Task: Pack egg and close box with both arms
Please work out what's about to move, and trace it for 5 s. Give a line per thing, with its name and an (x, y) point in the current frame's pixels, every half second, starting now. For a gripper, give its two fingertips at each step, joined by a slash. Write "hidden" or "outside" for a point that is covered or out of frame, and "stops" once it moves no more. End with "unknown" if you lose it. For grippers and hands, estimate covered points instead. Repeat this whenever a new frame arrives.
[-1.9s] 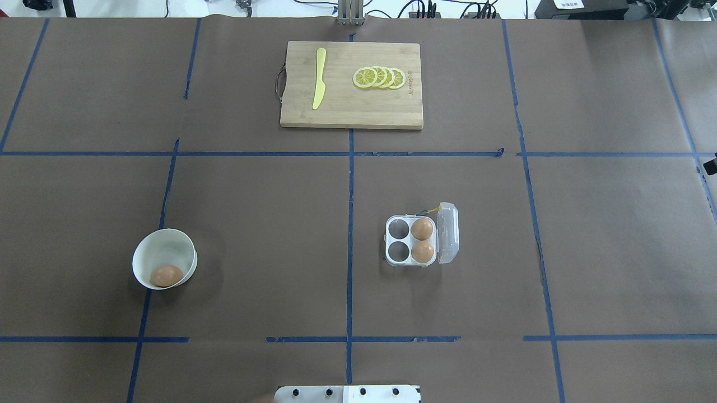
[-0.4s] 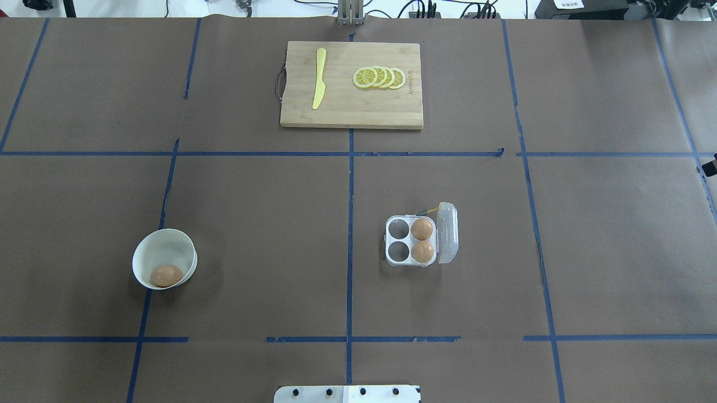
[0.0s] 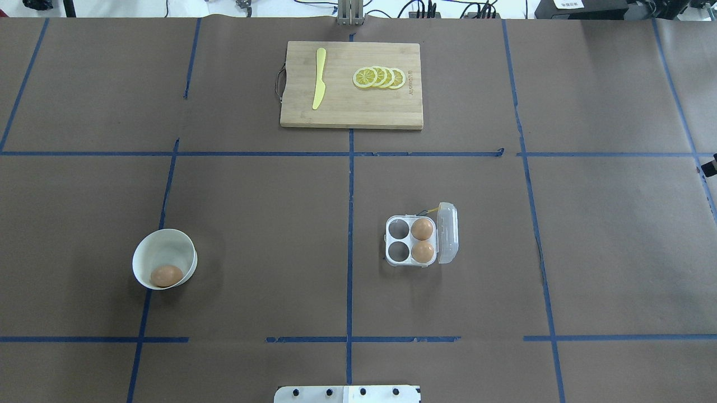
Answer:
robot's left gripper: outside (46, 187)/(56, 220) (134, 219)/(139, 255) (157, 247)/(161, 279) (165, 251)/(169, 281) (165, 255)/(169, 282) (167, 259)/(170, 286) (169, 259)/(173, 285) (168, 260)/(172, 285) (167, 264)/(170, 284) (164, 263)/(167, 281)

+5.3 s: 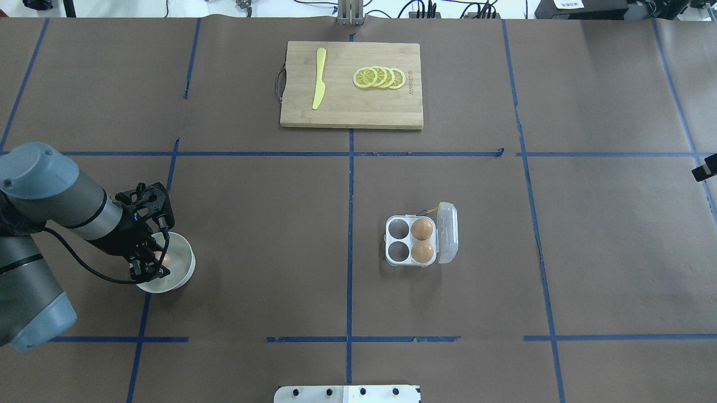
brown egg: (159, 260) (163, 235) (223, 213) (311, 220) (387, 240) (410, 246) (406, 248) (404, 249) stops
robot's left gripper: (163, 256)/(167, 275) (167, 231)/(172, 249) (225, 200)/(236, 216) (315, 212)/(332, 223) (389, 233)/(409, 240) (409, 237)/(429, 244) (405, 238)/(425, 245) (402, 237)/(422, 244) (397, 233)/(426, 243) (381, 218)/(410, 228) (284, 165)/(311, 176)

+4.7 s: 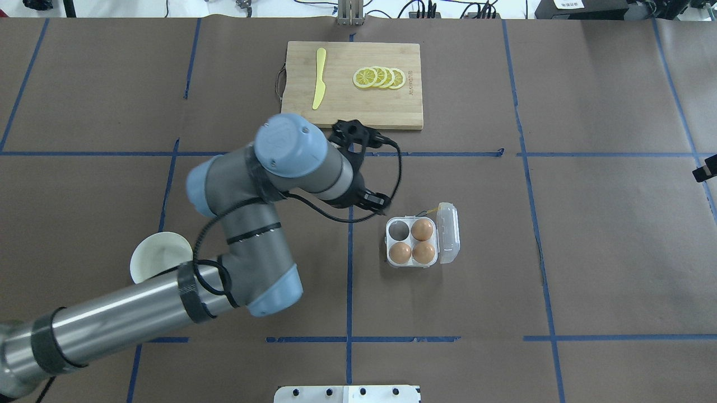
robot's left gripper: (356, 202)/(384, 212) (239, 146)/(267, 160) (76, 93)/(114, 113) outside outside outside outside outside outside outside outside
robot's right gripper: (697, 178)/outside (702, 178)/outside outside outside outside outside outside outside outside outside outside

